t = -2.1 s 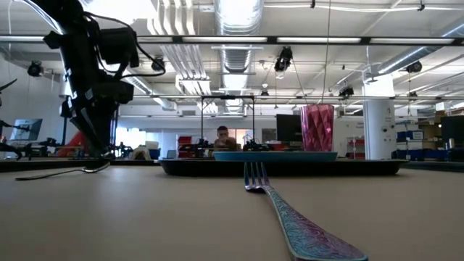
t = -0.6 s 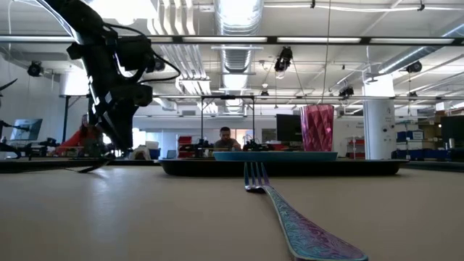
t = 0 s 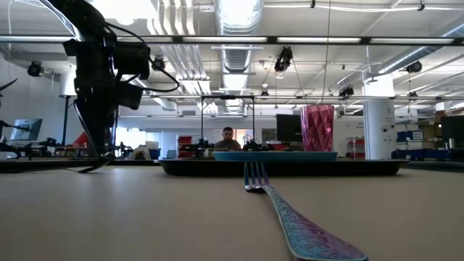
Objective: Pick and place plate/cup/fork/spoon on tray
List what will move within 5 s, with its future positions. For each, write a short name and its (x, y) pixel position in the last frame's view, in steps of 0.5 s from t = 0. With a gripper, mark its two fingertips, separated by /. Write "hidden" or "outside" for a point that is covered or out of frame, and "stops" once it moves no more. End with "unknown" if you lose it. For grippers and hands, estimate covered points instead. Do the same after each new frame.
metal spoon: (70, 169) (70, 169) (79, 168) (82, 167) (83, 166) (86, 167) (90, 169) (93, 170) (92, 170) (112, 153) (164, 111)
robot's left gripper: (102, 151)/(101, 146) (105, 151)/(106, 150) (93, 171)/(94, 170) (98, 172)/(98, 169) (97, 175)/(97, 175) (128, 156)/(128, 156) (92, 150)/(92, 150) (83, 158)/(84, 155) (78, 177)/(80, 176) (98, 167)/(98, 167) (168, 99)/(168, 99)

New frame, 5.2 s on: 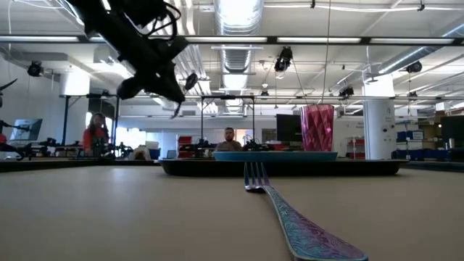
metal spoon: (184, 94) (200, 132) (189, 135) (183, 140) hidden hidden hidden hidden hidden hidden hidden
robot's left gripper: (183, 101)/(184, 101) (201, 135)/(201, 135) (183, 142)/(183, 142) (184, 141)/(184, 141) (187, 156)/(187, 156) (183, 158)/(190, 155) (194, 106)/(200, 101) (184, 48)/(188, 42) (178, 46)/(182, 40) stops
robot's right gripper: outside outside outside outside outside outside (333, 10)/(333, 13) (361, 66)/(361, 68) (401, 149)/(401, 149) (382, 159)/(382, 159) (338, 149)/(338, 149)

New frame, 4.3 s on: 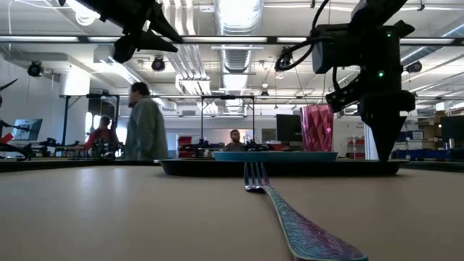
iridescent fork: (297, 219) (297, 219) (297, 219) (297, 219) (297, 219) (297, 219) (297, 219) (297, 219) (306, 178) (314, 195) (322, 212)
black tray: (281, 167) (276, 167) (270, 167) stops
blue plate: (276, 157) (270, 157) (265, 157) stops
robot's right gripper: (383, 159)/(383, 159) (354, 154)/(354, 154) (322, 123)/(322, 124) (306, 86)/(307, 93) (279, 117)/(283, 137) (257, 123)/(260, 143) (272, 129)/(273, 143) (275, 139)/(277, 152) (264, 140)/(266, 156) (255, 126)/(257, 143) (270, 136)/(271, 152)

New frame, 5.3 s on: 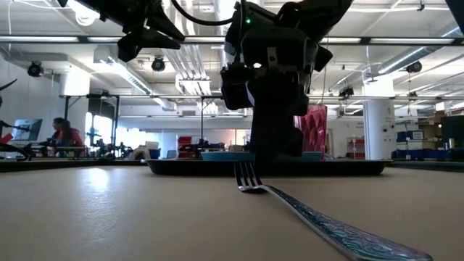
iridescent fork: (326, 222) (326, 222) (328, 224) (305, 221) (243, 168) (201, 120) (202, 119) (194, 129) (193, 139) (195, 142) (193, 145)
robot's left gripper: (180, 43)/(184, 37) (180, 43)/(184, 37) (180, 43)/(184, 37) (180, 43)/(183, 36) (180, 43)/(183, 37) (174, 34)/(177, 28) (155, 30)/(158, 24) (159, 36)/(162, 31) stops
robot's right gripper: (262, 141)/(264, 156) (259, 163)/(260, 178) (242, 156)/(243, 170) (247, 164)/(247, 164) (212, 94)/(212, 94) (206, 65)/(206, 65) (208, 78)/(208, 78) (201, 100)/(201, 100) (196, 112)/(196, 112) (201, 115)/(201, 115) (199, 122)/(199, 122)

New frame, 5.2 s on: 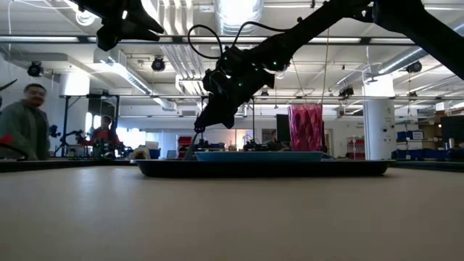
black tray: (263, 168) (263, 168) (263, 168) (263, 168) (263, 168) (263, 168) (263, 168) (263, 168) (261, 168) (253, 168) (249, 168)
blue plate: (259, 157) (259, 157) (259, 157) (259, 157) (259, 157) (259, 157) (259, 157) (259, 157) (257, 157) (251, 157) (248, 157)
robot's left gripper: (160, 36)/(163, 30) (160, 36)/(163, 30) (160, 36)/(163, 30) (160, 37)/(163, 31) (161, 37)/(163, 31) (162, 42)/(165, 37) (160, 75)/(164, 73) (161, 115)/(161, 115) (170, 154)/(170, 154) (162, 162)/(162, 162) (164, 148)/(164, 148)
robot's right gripper: (200, 123)/(200, 123) (198, 121)/(198, 122) (200, 122)/(201, 125) (198, 115)/(199, 119) (201, 98)/(202, 102) (209, 97)/(209, 99) (261, 45)/(261, 45) outside outside outside (353, 79)/(353, 79)

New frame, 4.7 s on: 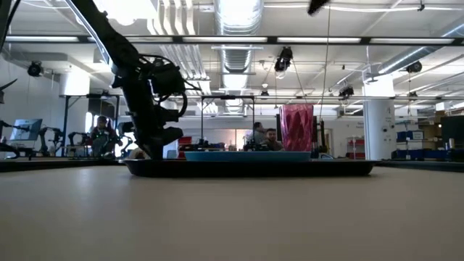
black tray: (249, 168) (249, 168) (249, 168) (248, 168) (248, 168) (253, 168) (263, 169) stops
blue plate: (248, 157) (248, 157) (247, 157) (246, 157) (246, 157) (250, 157) (257, 157) stops
pink faceted cup: (297, 132) (297, 132) (295, 132) (294, 132) (294, 132) (302, 131) (316, 130) stops
robot's left gripper: (160, 162)/(160, 162) (166, 132)/(166, 132) (157, 133)/(157, 133) (157, 133)/(157, 133) (157, 133)/(157, 133) (157, 133)/(157, 133) (153, 135)/(153, 135) (162, 144)/(162, 144) (167, 141)/(167, 141) (167, 141)/(167, 141) (170, 146)/(170, 146)
robot's right gripper: (312, 18)/(312, 18) (348, 104)/(348, 104) (362, 152)/(362, 152) (341, 142)/(341, 142) (348, 155)/(348, 155) (365, 167)/(365, 167) (384, 168)/(384, 168) (343, 115)/(343, 115) (312, 14)/(312, 15) (312, 21)/(312, 21) (312, 24)/(312, 25)

